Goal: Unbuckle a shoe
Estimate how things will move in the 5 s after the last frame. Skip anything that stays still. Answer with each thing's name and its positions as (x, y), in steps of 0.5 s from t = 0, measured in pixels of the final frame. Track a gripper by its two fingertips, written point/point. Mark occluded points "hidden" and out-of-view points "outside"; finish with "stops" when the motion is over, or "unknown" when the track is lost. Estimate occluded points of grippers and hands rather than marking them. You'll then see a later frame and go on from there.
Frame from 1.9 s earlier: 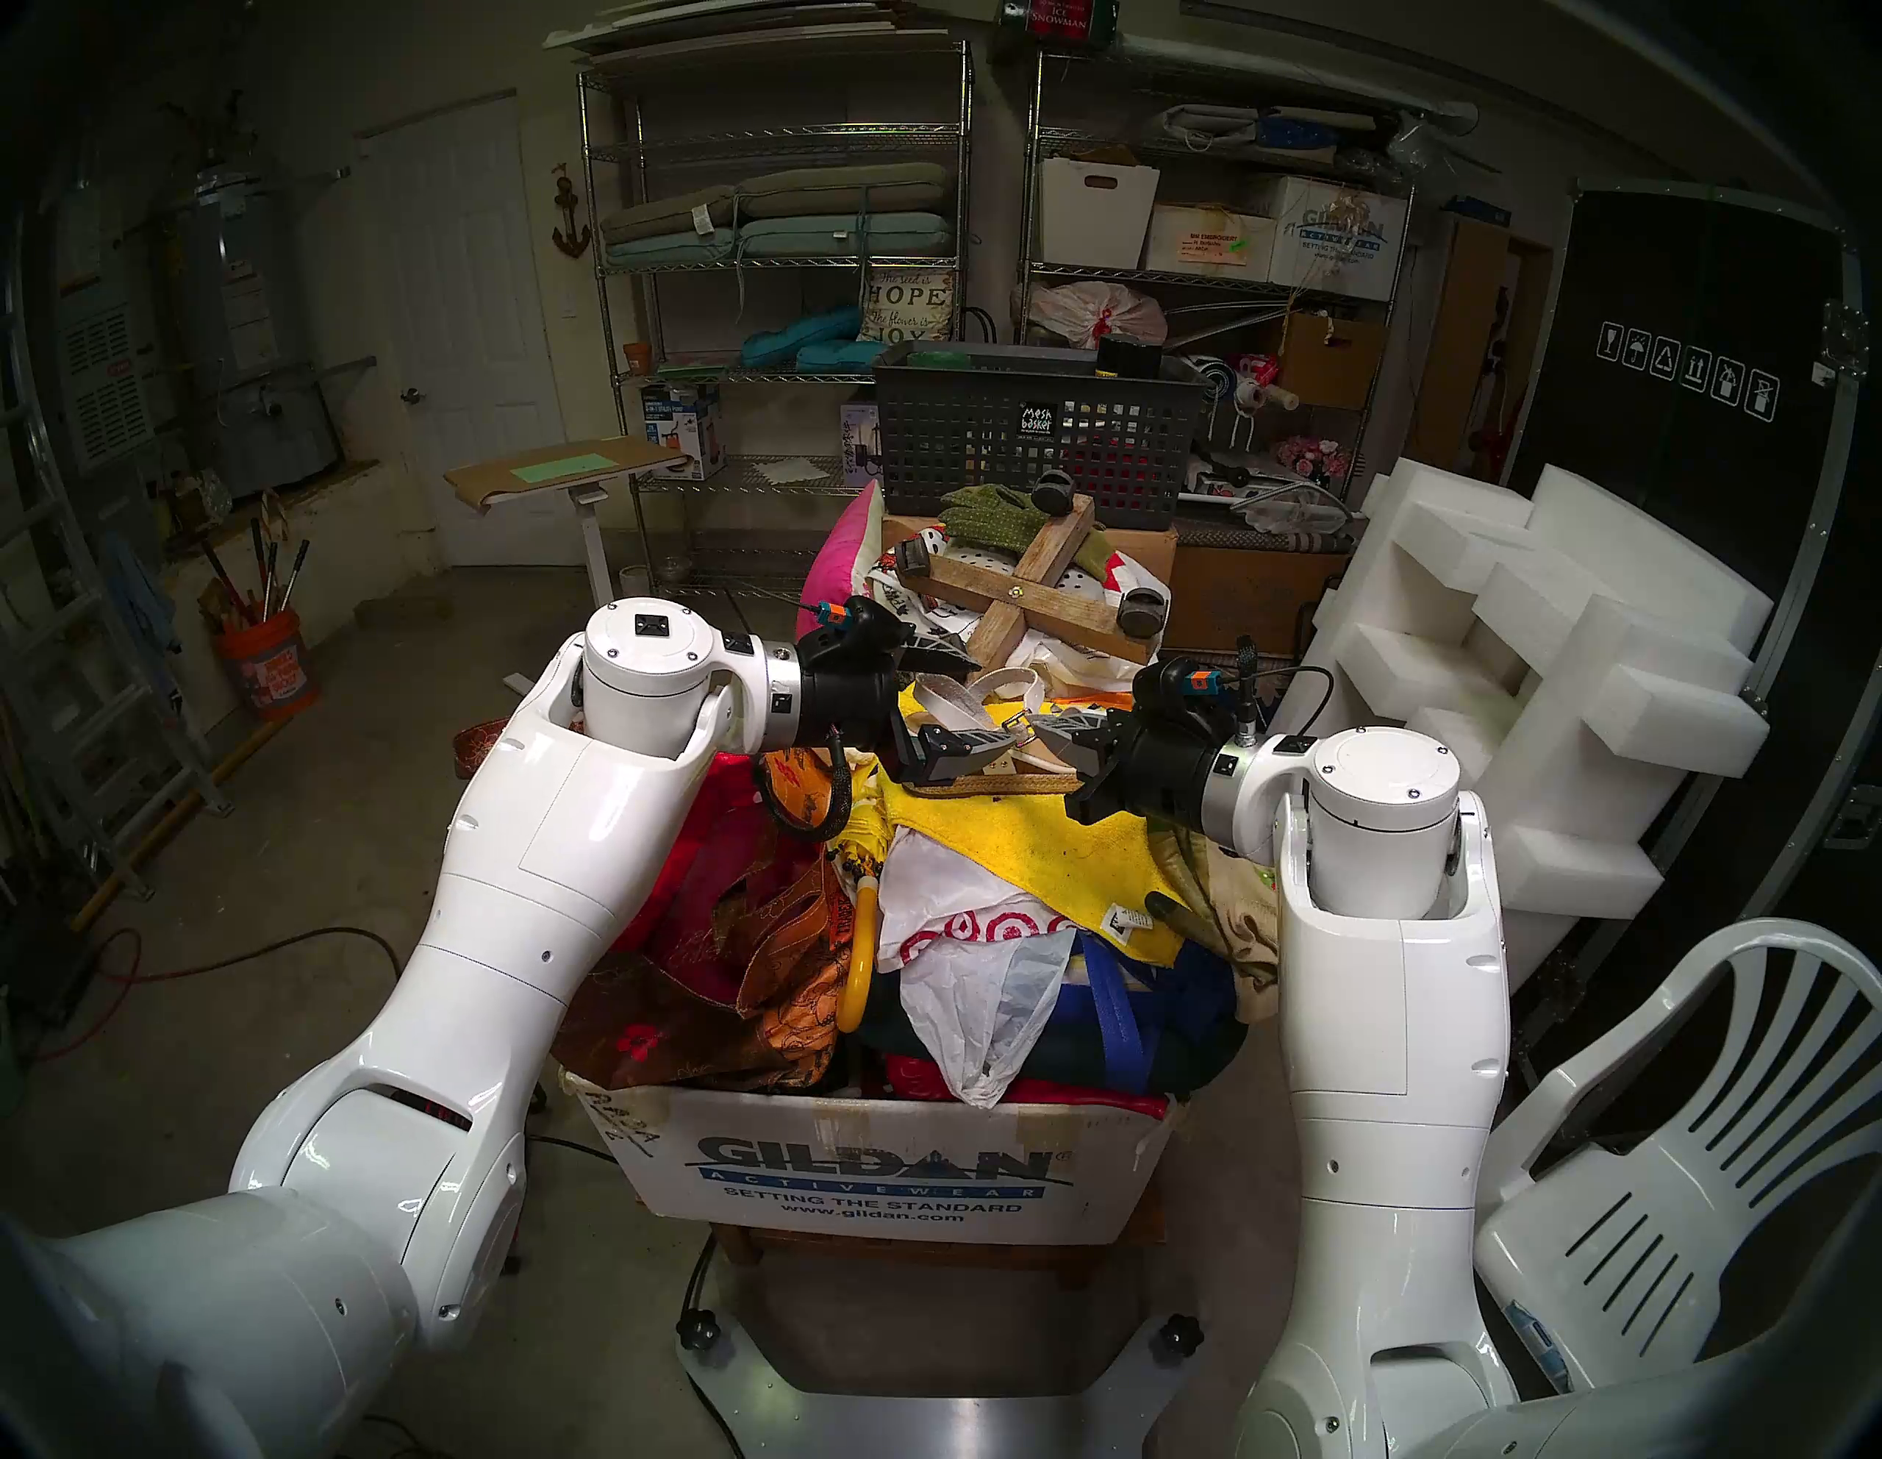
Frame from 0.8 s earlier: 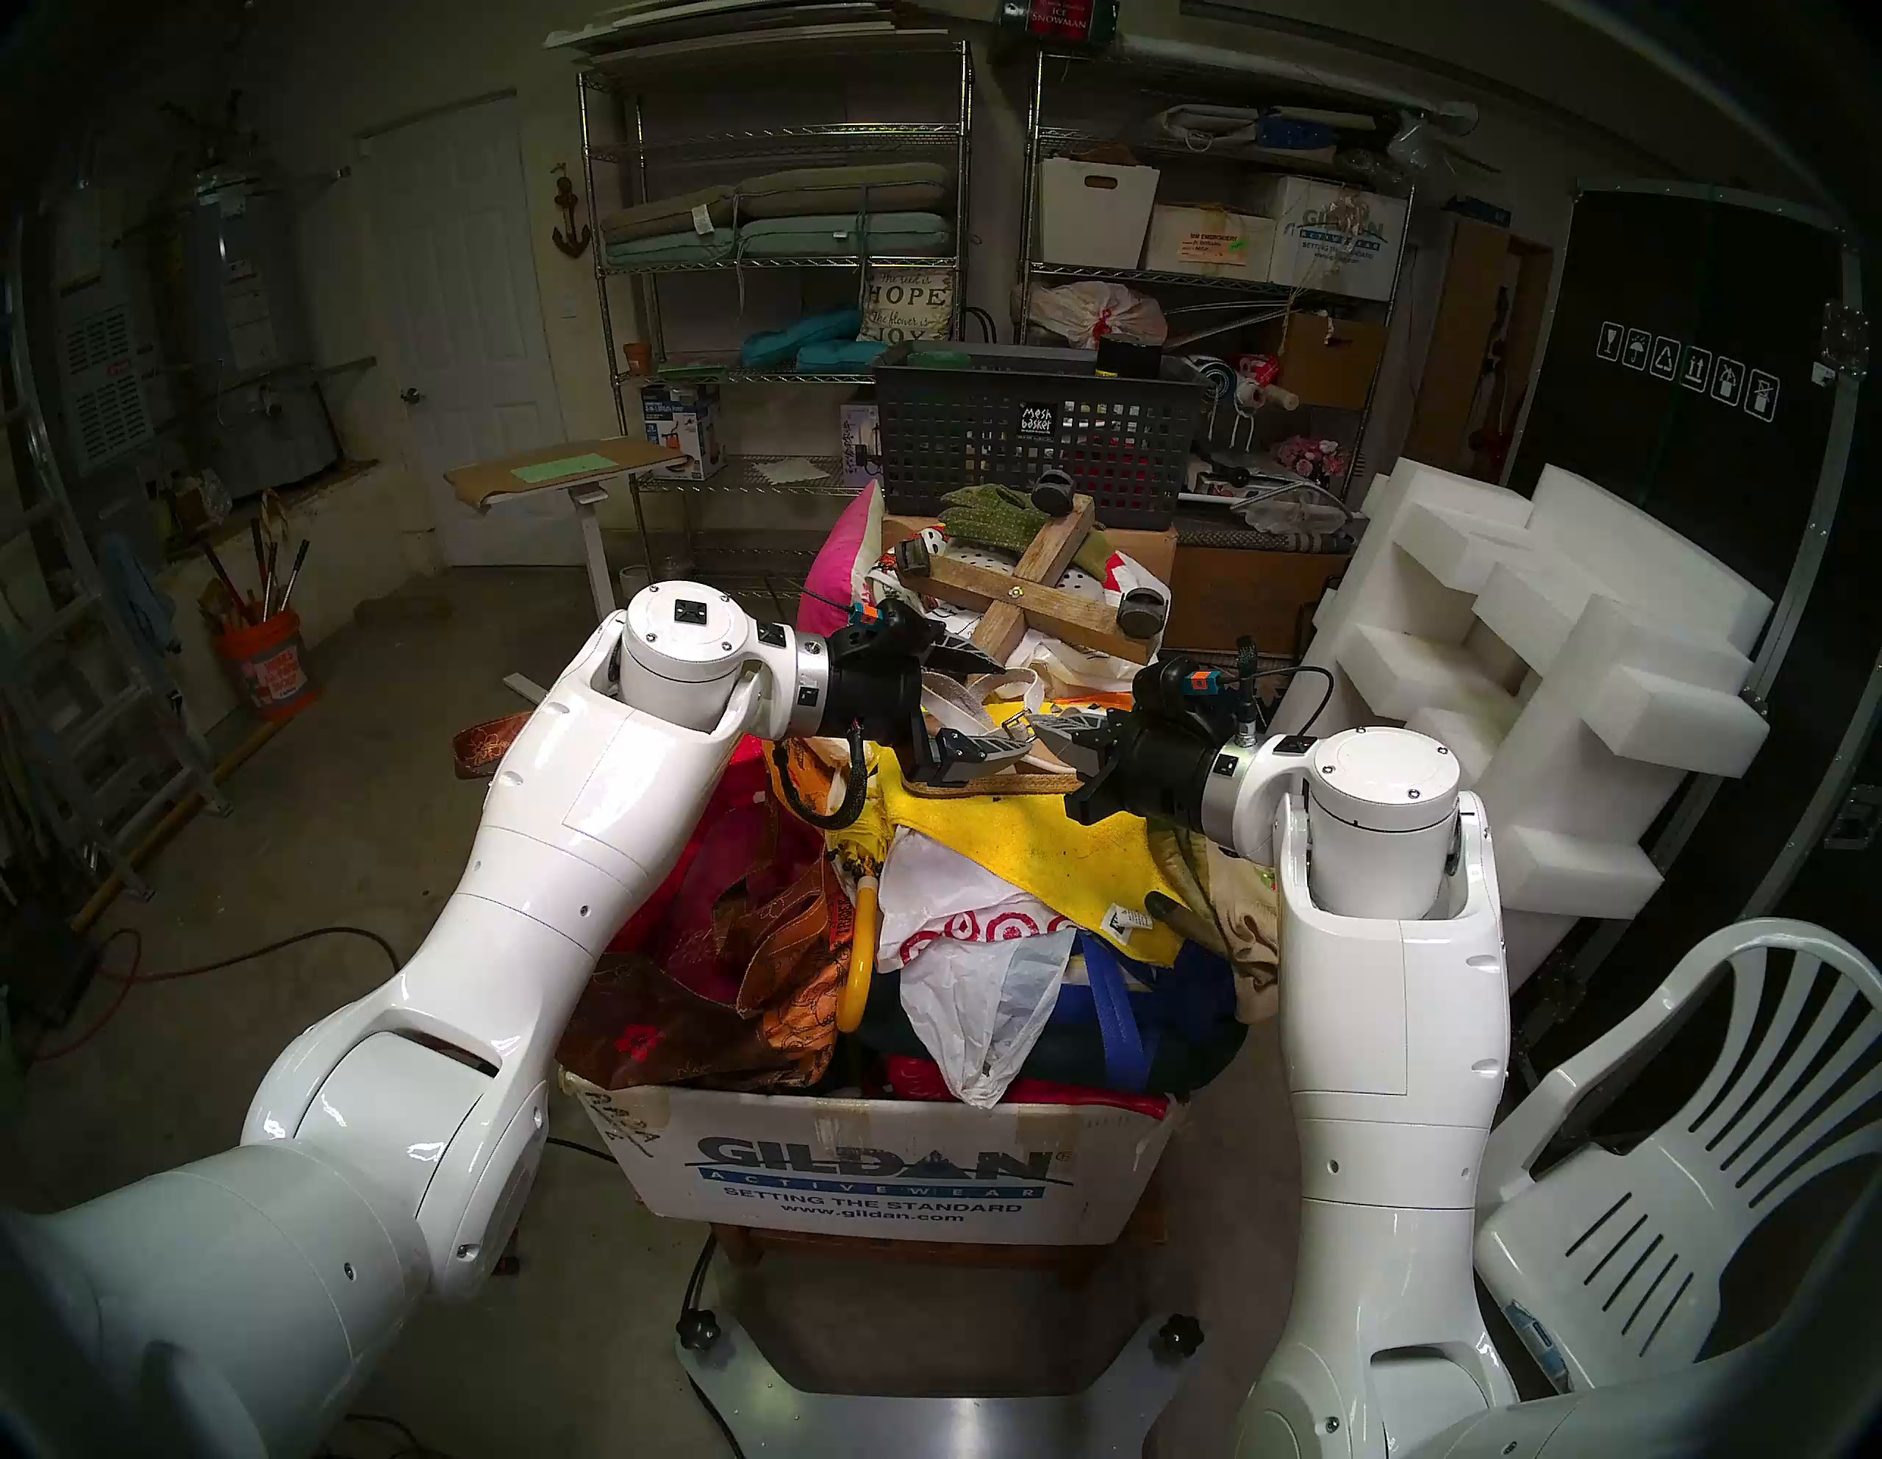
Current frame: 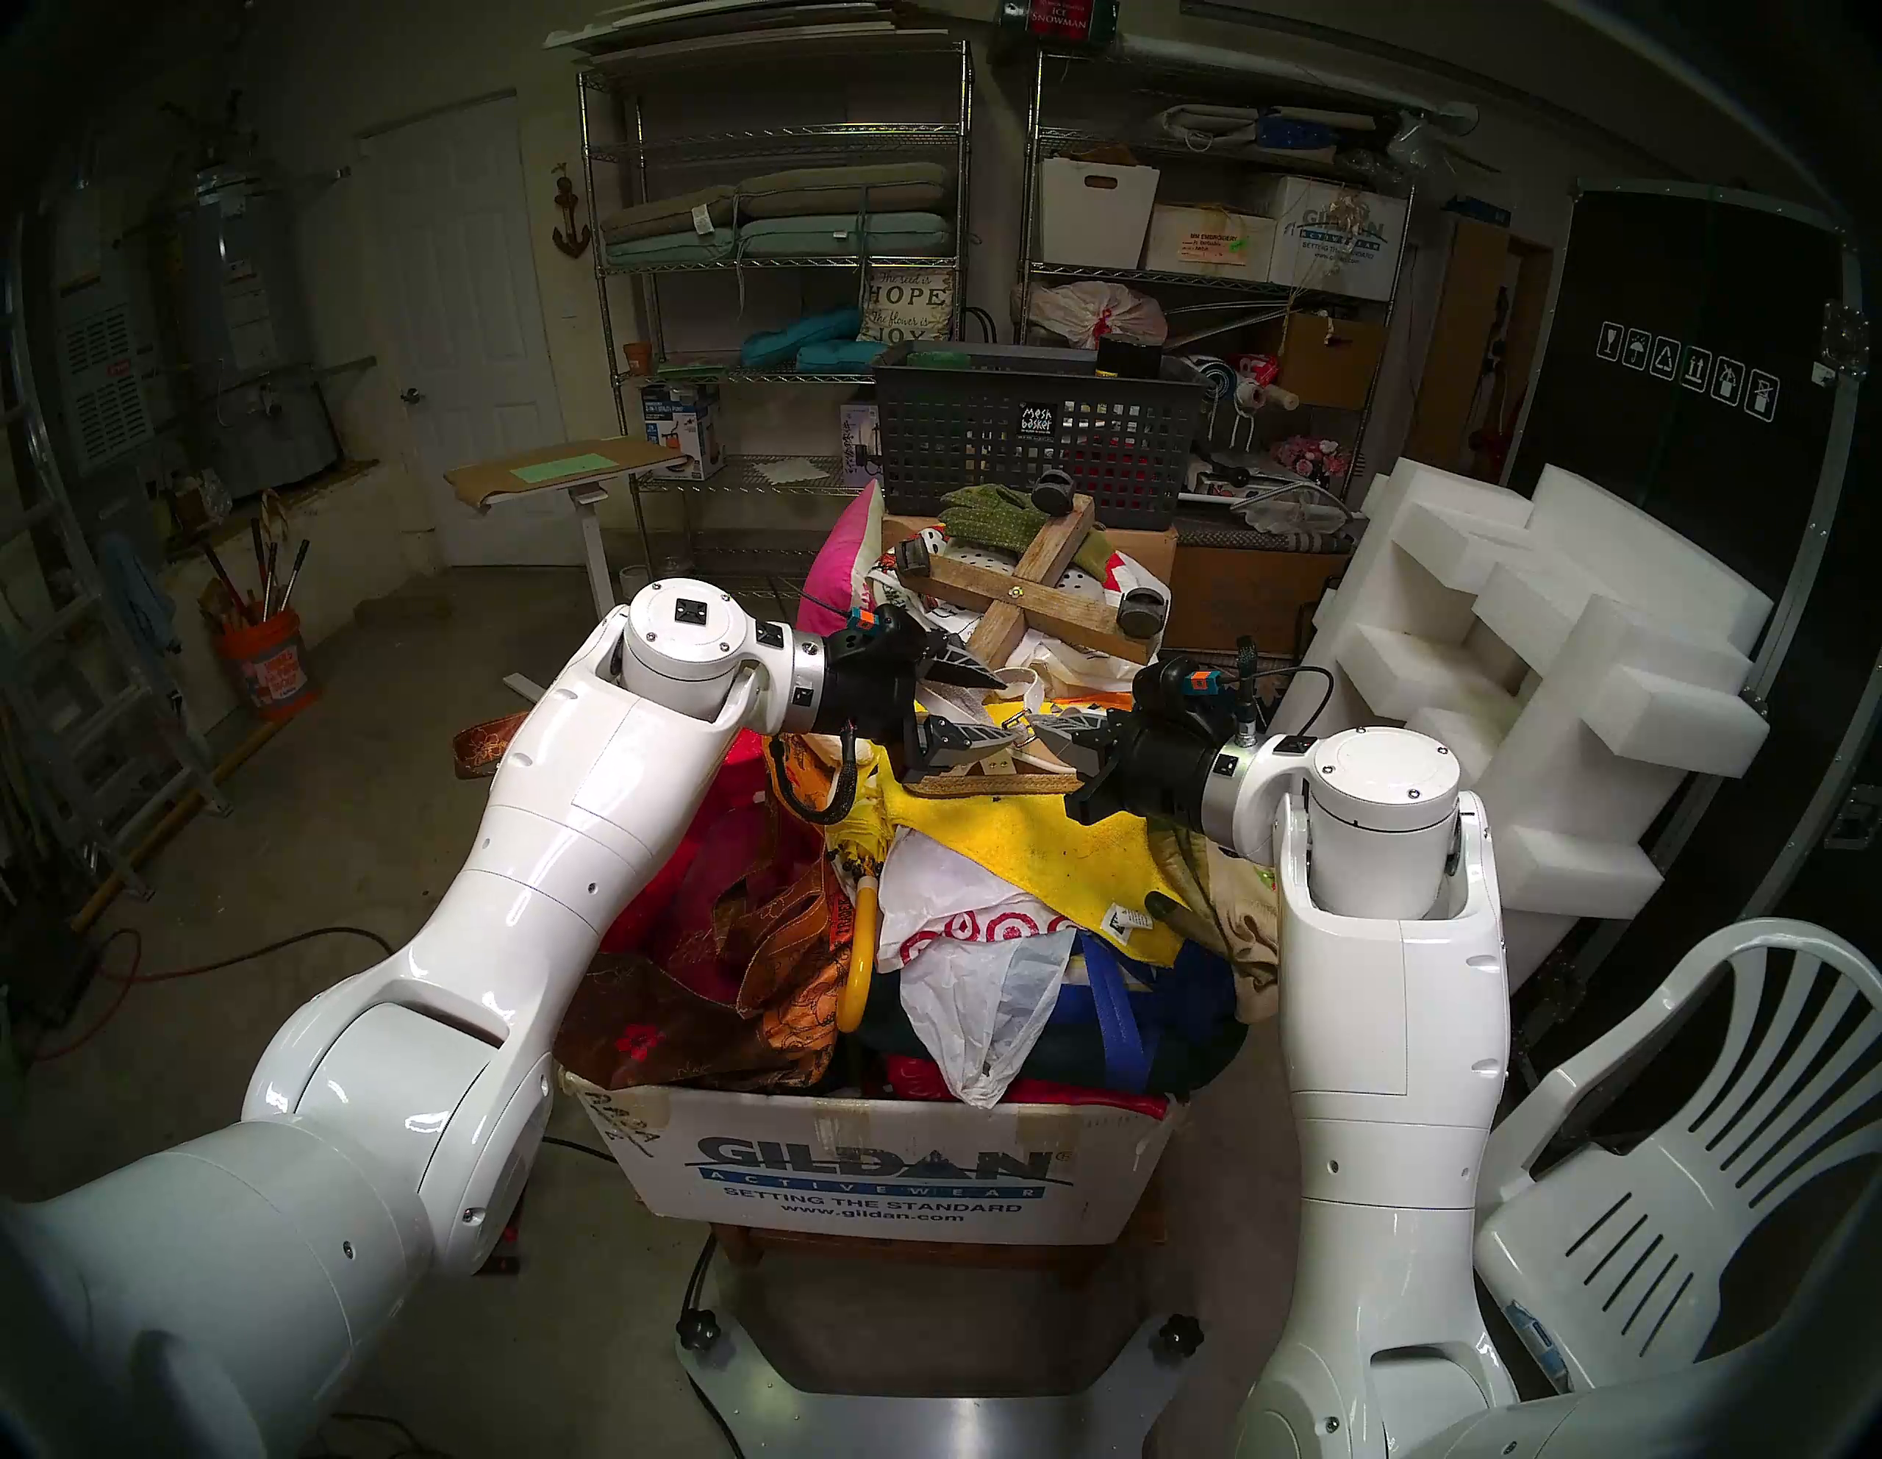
robot's left gripper: (1003, 672)/(1022, 744) (1012, 688)/(1022, 737) (1015, 686)/(1026, 737) (1029, 695)/(1039, 746) (1034, 699)/(1042, 736) (1028, 697)/(1037, 736) (1018, 710)/(1026, 750) (1027, 714)/(1035, 755) (1028, 710)/(1036, 750) (1028, 727)/(1029, 733) (1029, 729)/(1030, 735)

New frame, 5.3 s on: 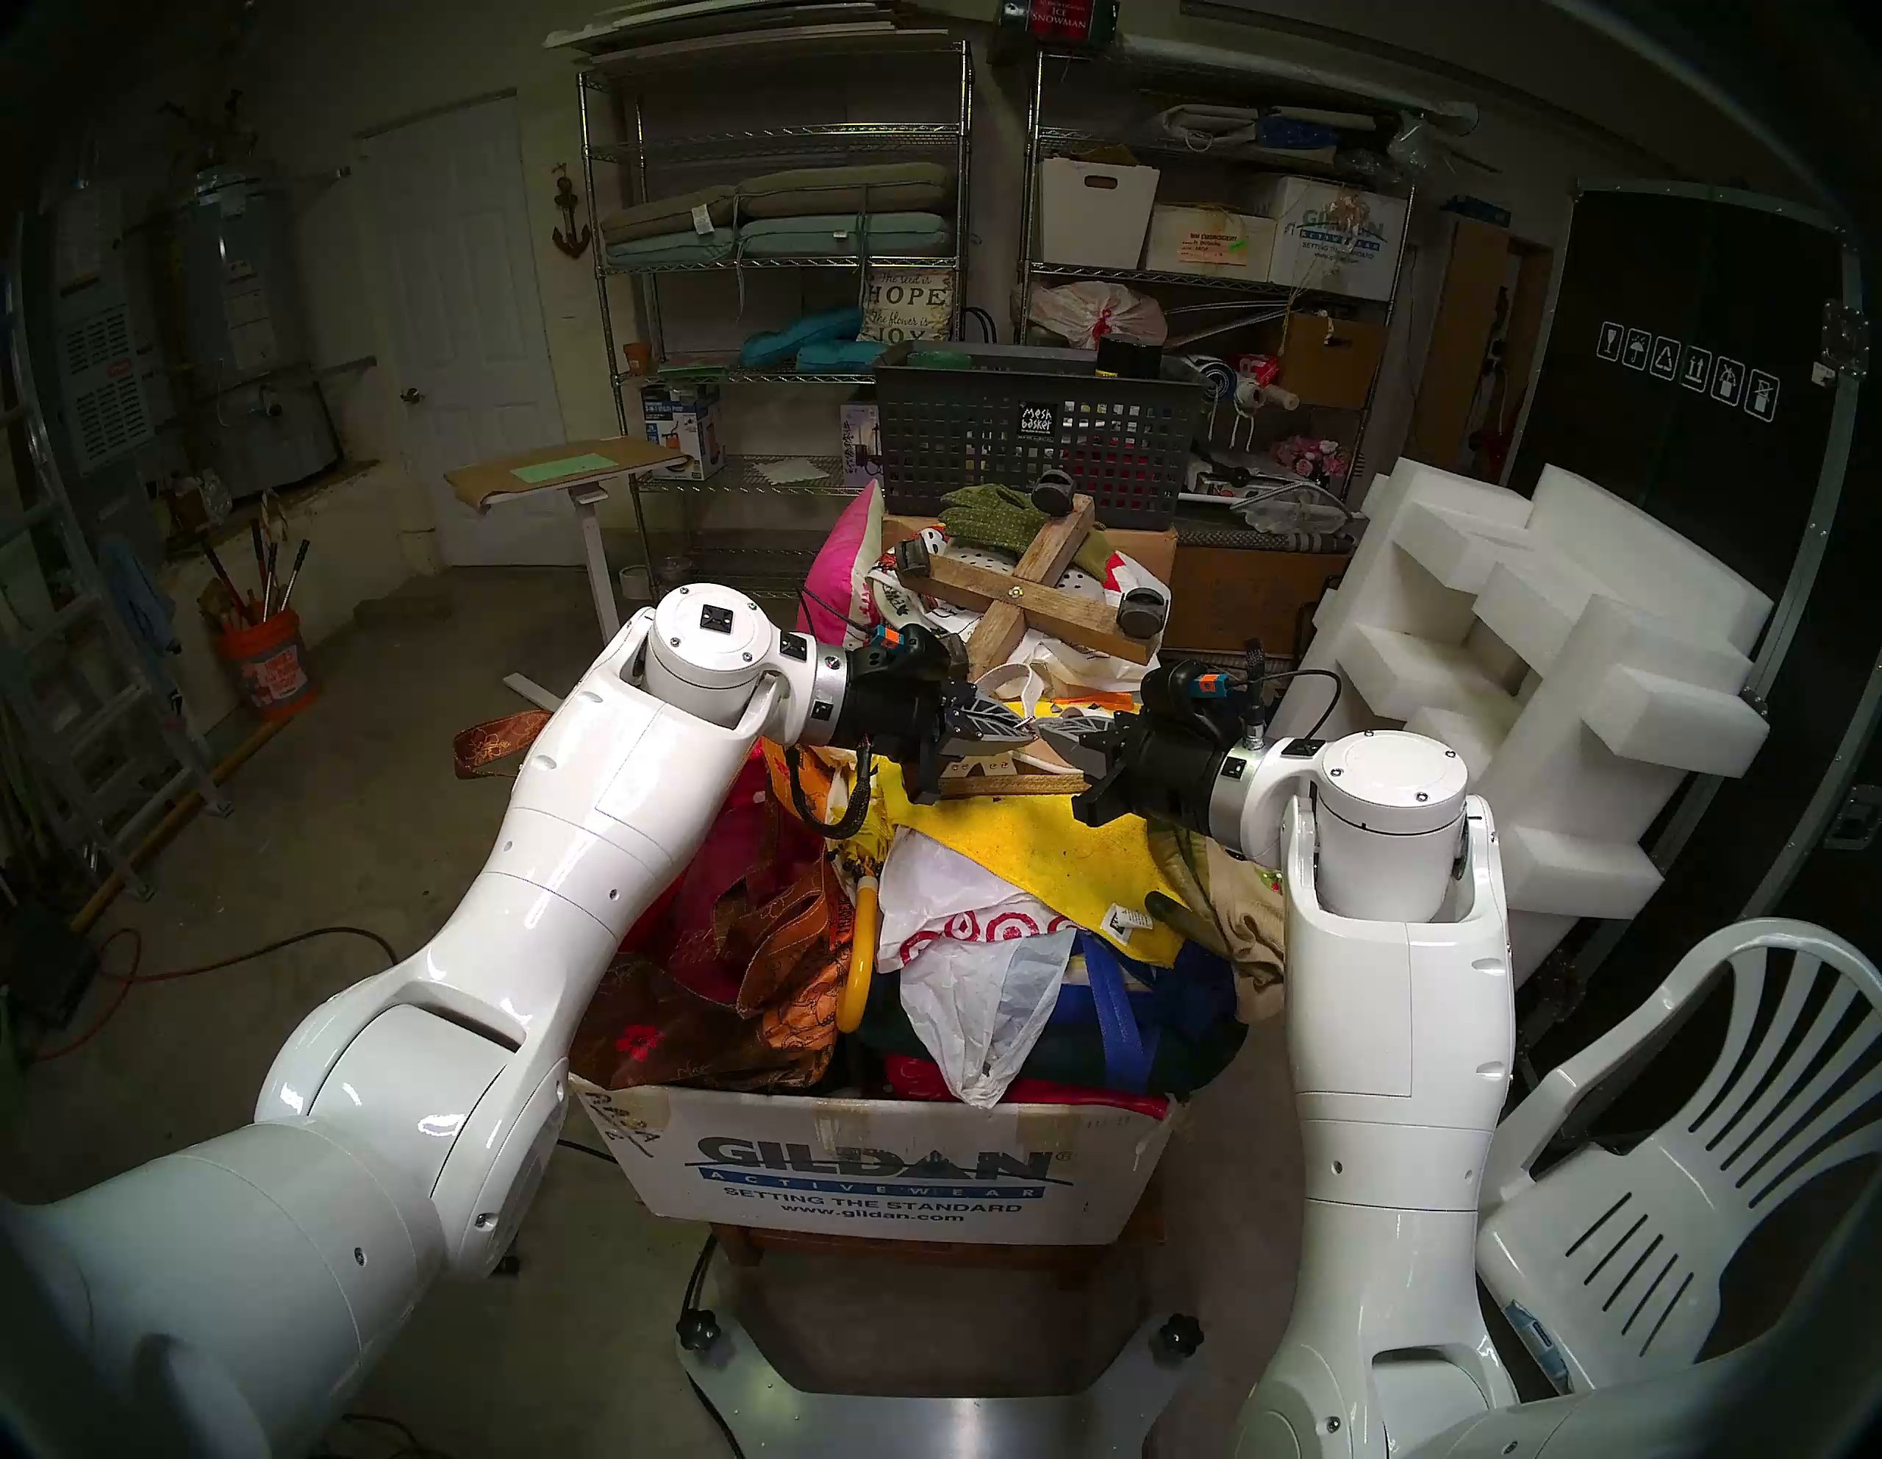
robot's right gripper: (1046, 725)/(1044, 727) (1053, 730)/(1050, 731) (1052, 730)/(1049, 732) (1053, 727)/(1051, 729) (1047, 728)/(1045, 730) (1046, 729)/(1044, 731) (1046, 731)/(1044, 732) (1048, 729)/(1045, 732) (1053, 727)/(1045, 732) (1066, 720)/(1053, 730) (1081, 695)/(1019, 744)

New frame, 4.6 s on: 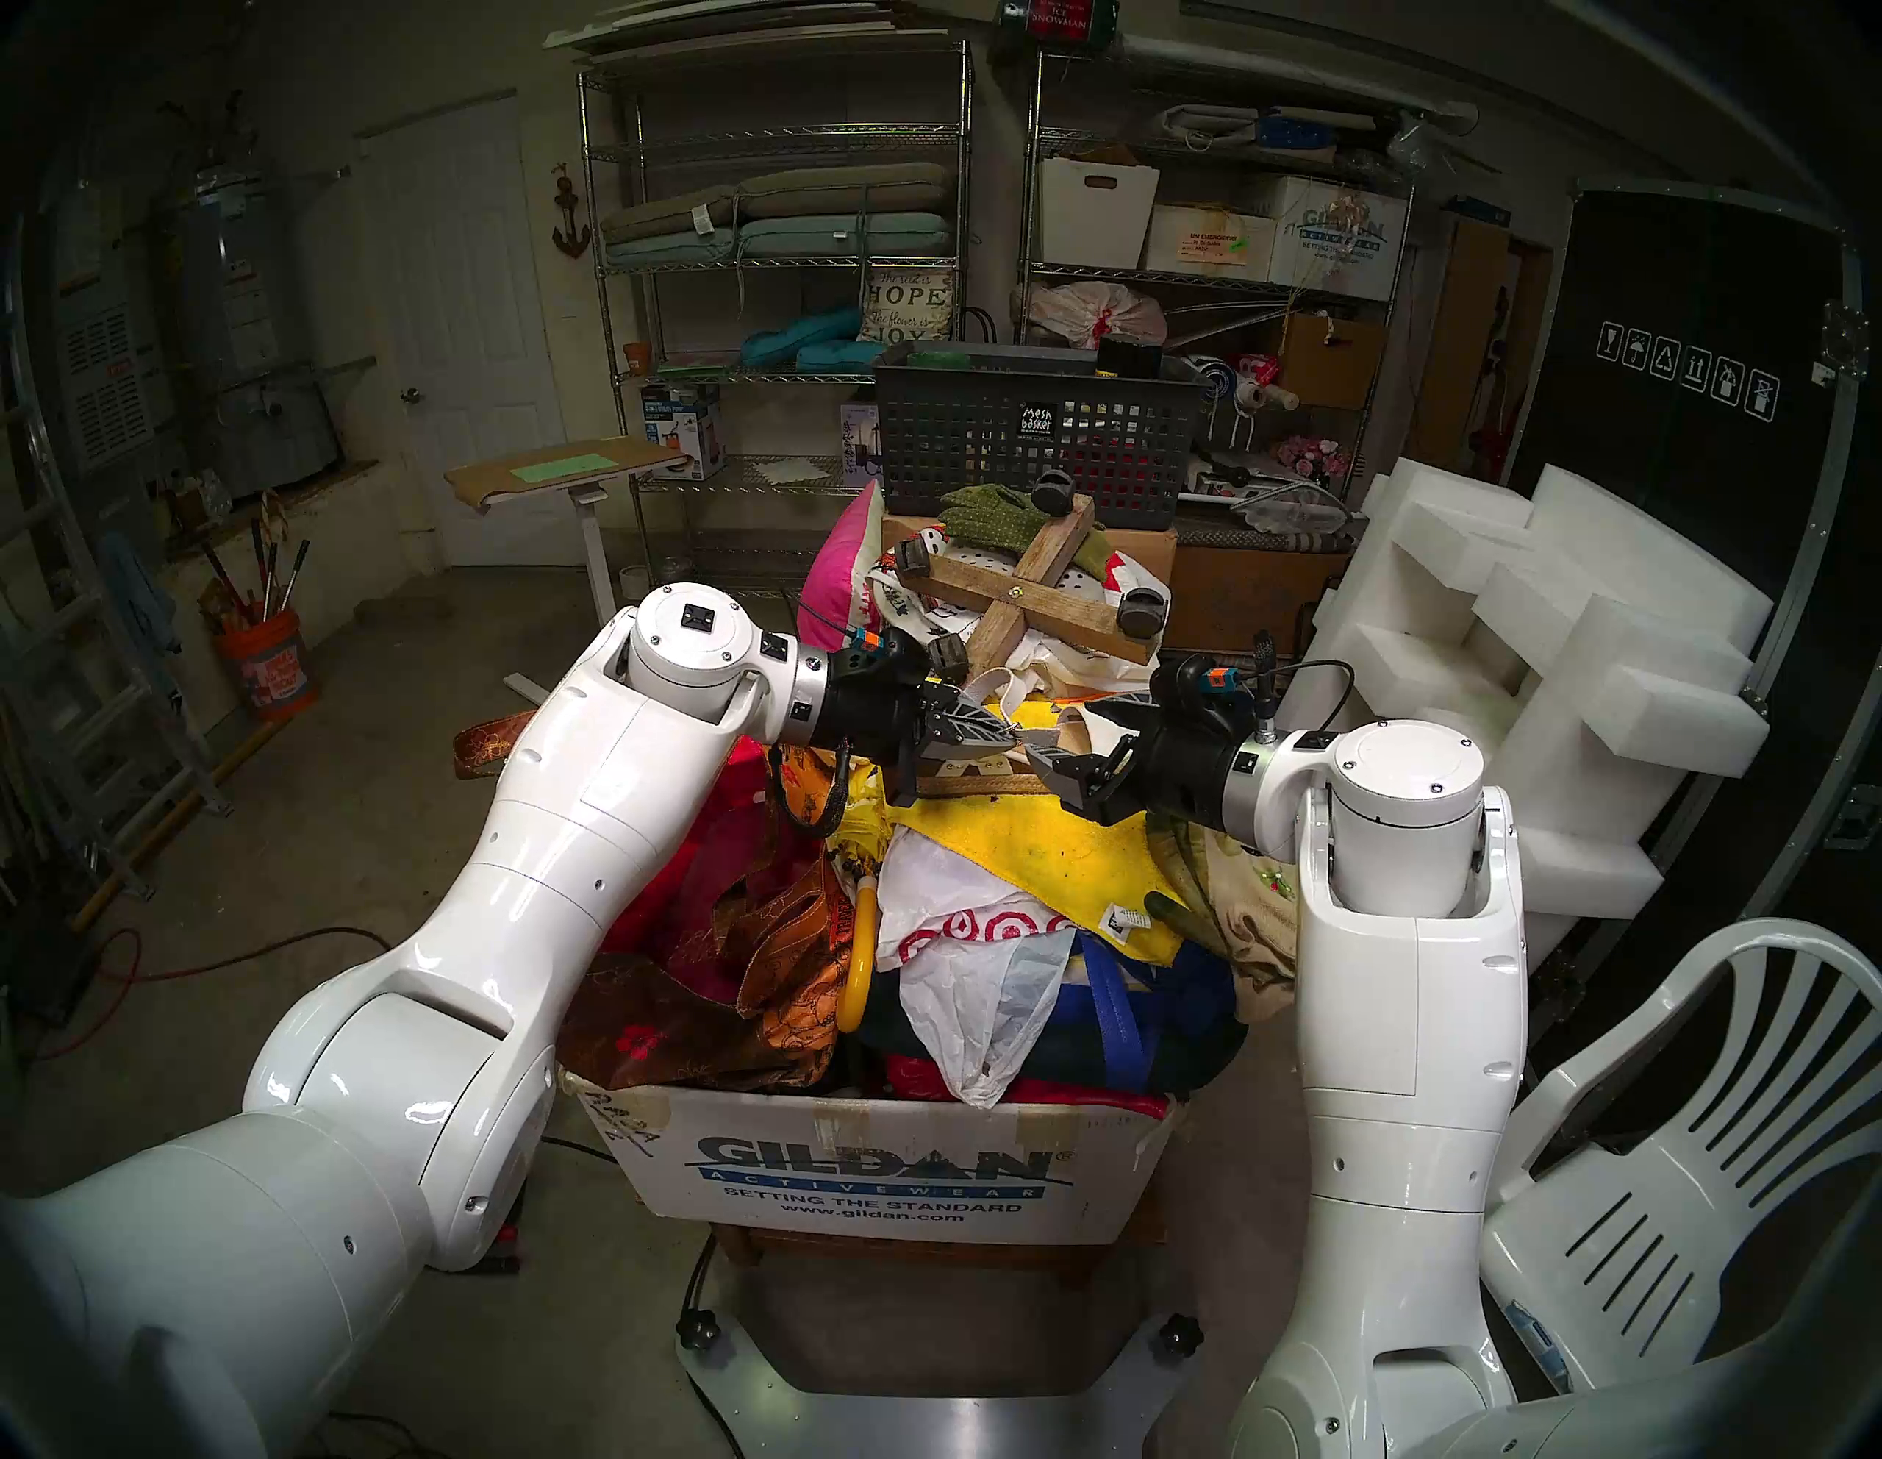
robot's right gripper: (1068, 718)/(1048, 732) (1079, 694)/(1017, 743) (1042, 709)/(1001, 752) (1030, 733)/(993, 775) (1025, 742)/(989, 782) (1018, 749)/(987, 785) (1014, 743)/(985, 775) stops

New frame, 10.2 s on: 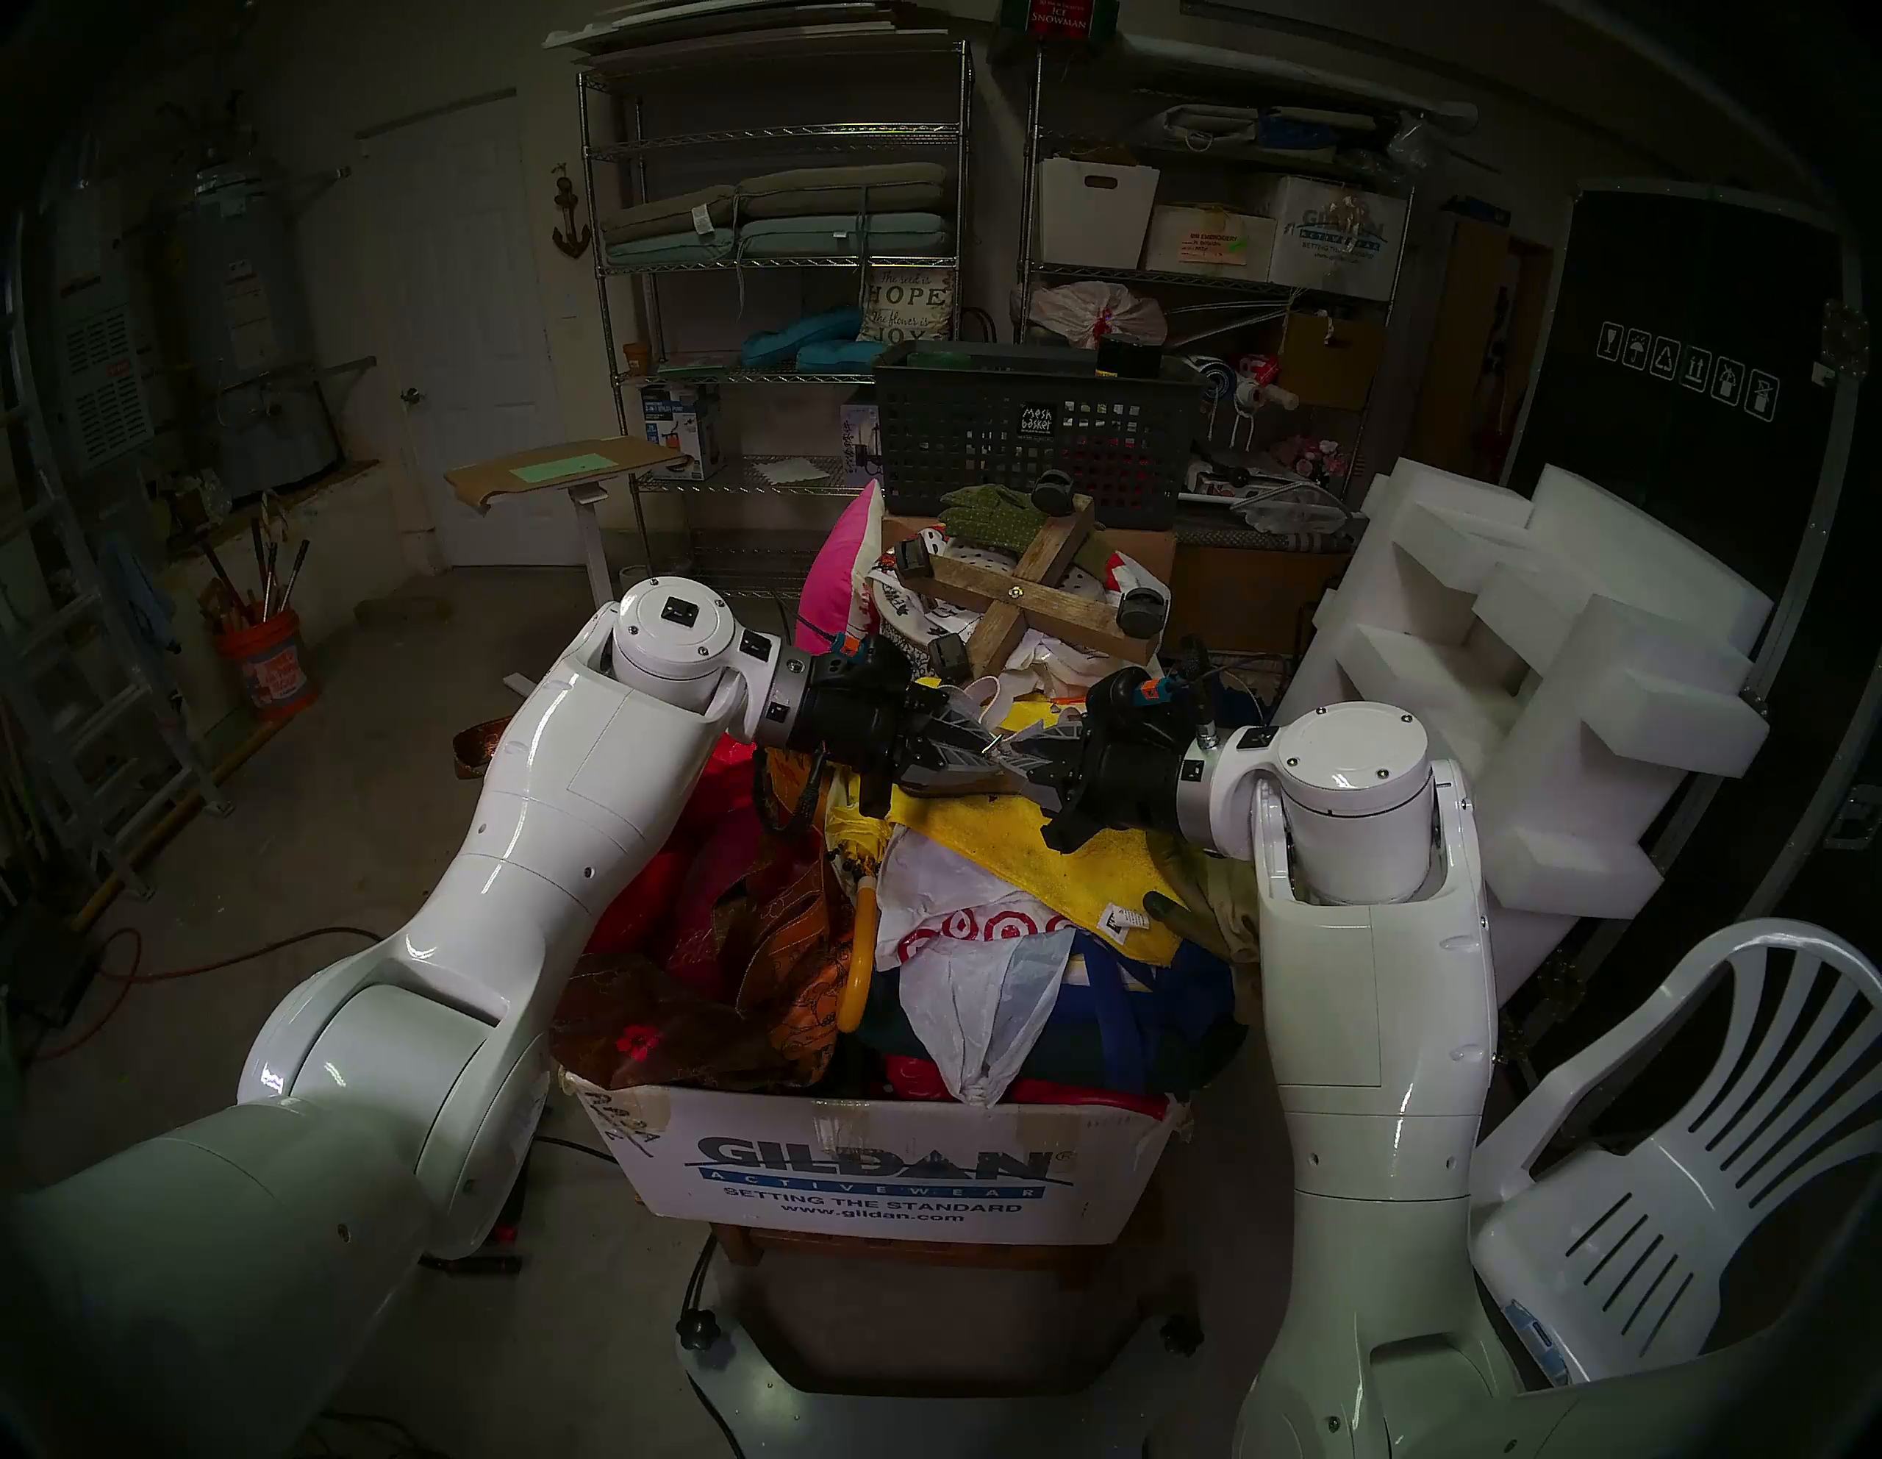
robot's left gripper: (1003, 746)/(1003, 772) (1000, 747)/(1000, 773) (997, 748)/(997, 773) (998, 748)/(998, 774) (1002, 748)/(1002, 774) (1005, 747)/(1005, 772) (1007, 747)/(1007, 773) (1005, 747)/(1005, 773) (1005, 724)/(1005, 801) (990, 714)/(990, 794) (943, 700)/(950, 767)

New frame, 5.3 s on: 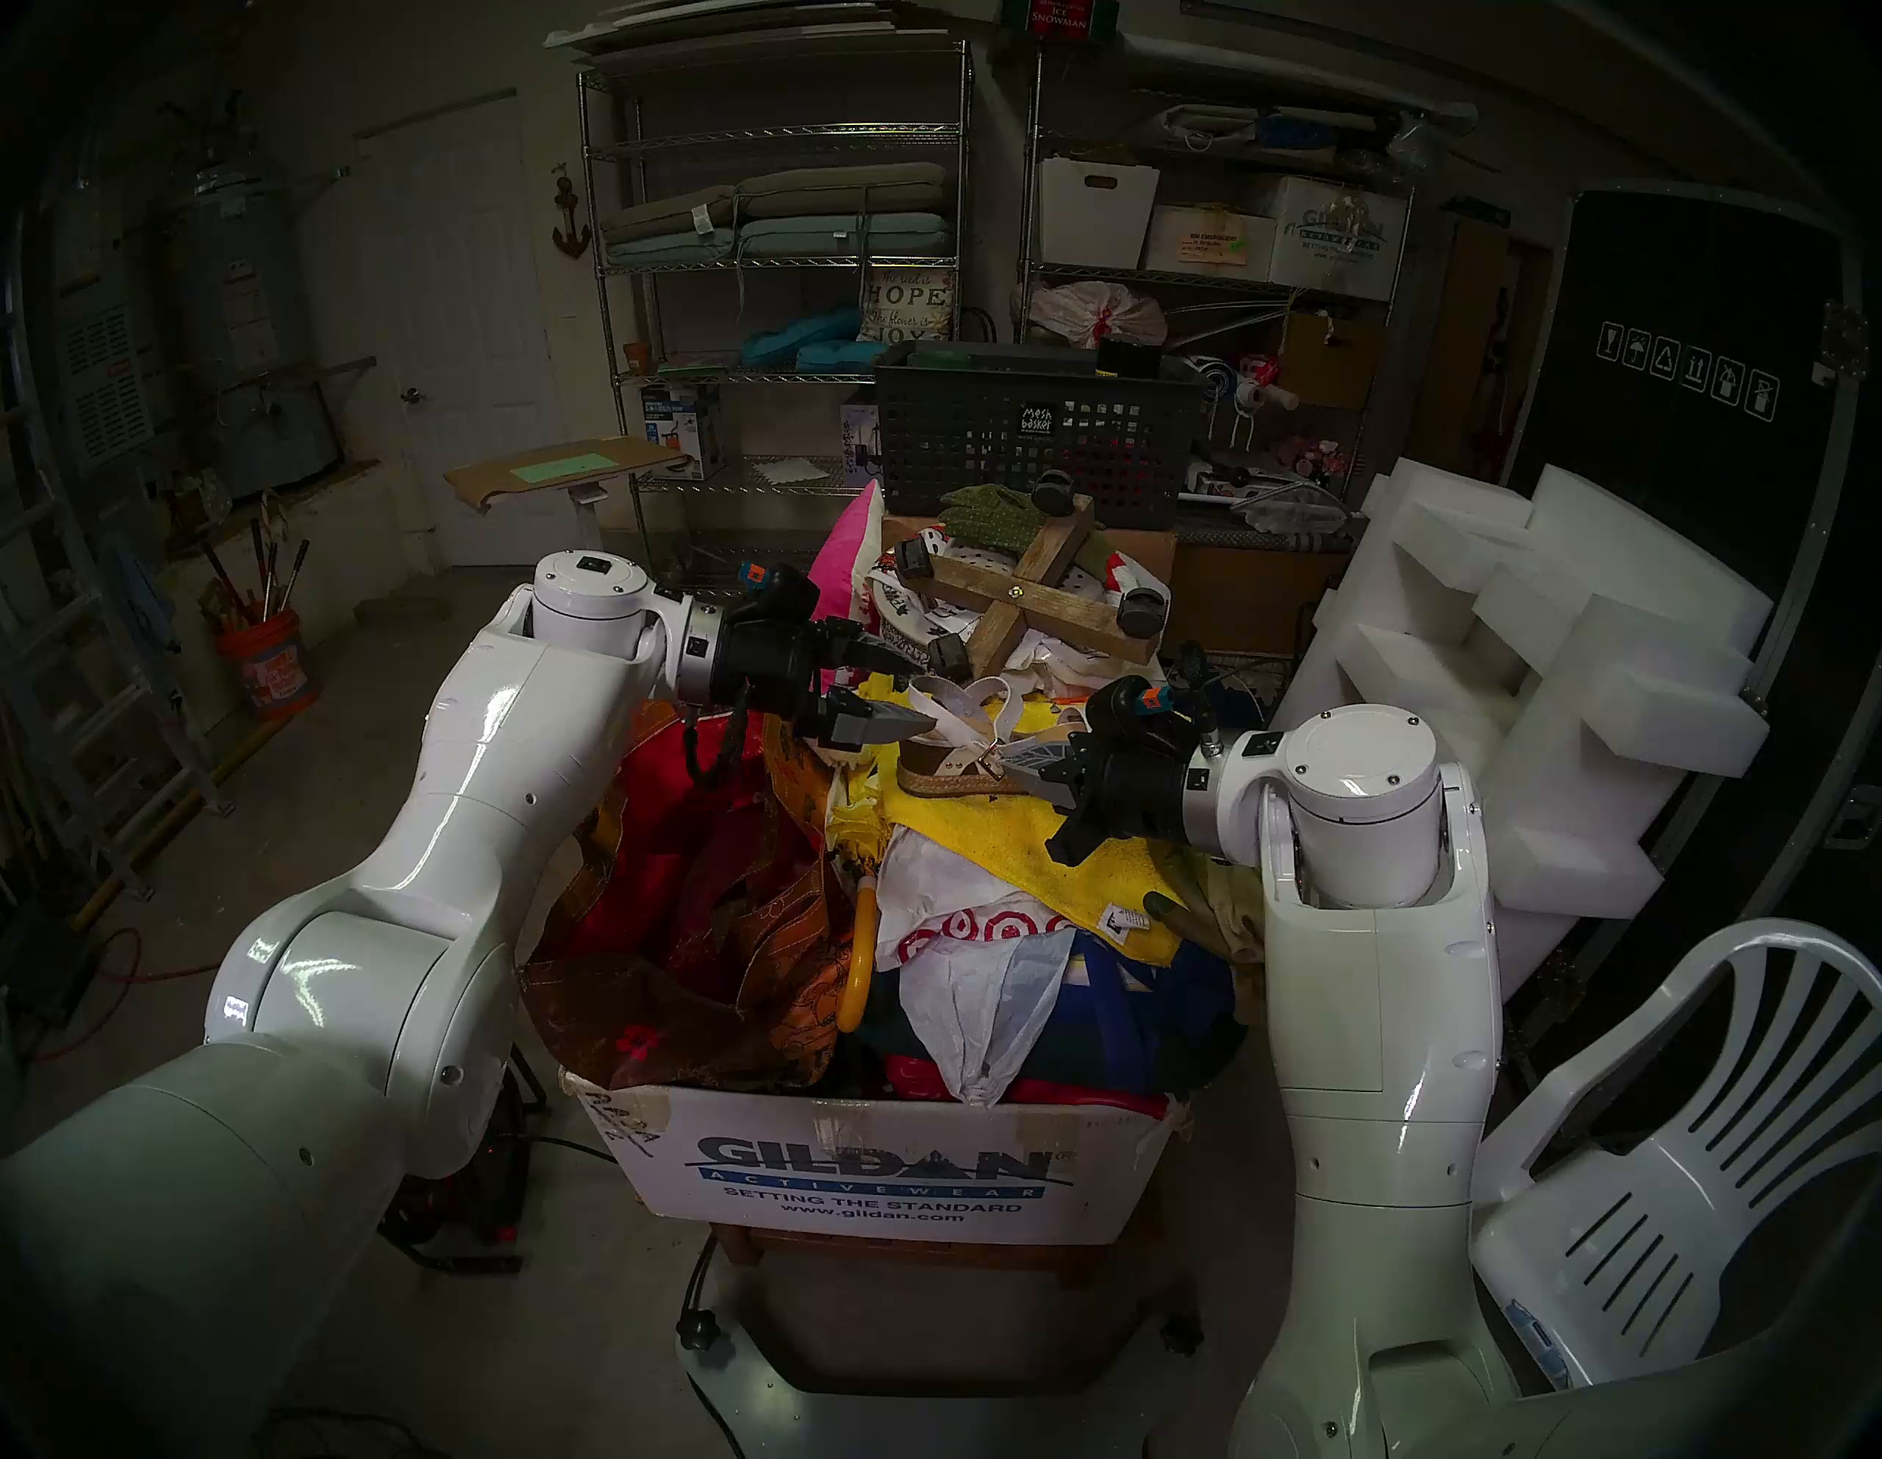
robot's left gripper: (924, 670)/(937, 722) (931, 658)/(942, 707) (946, 611)/(950, 684) (959, 618)/(964, 700) (965, 619)/(968, 704) (983, 624)/(980, 713) (996, 647)/(985, 736) (1002, 645)/(990, 735) (1015, 651)/(1001, 742) (1025, 671)/(1010, 747) (1020, 700)/(1013, 732)

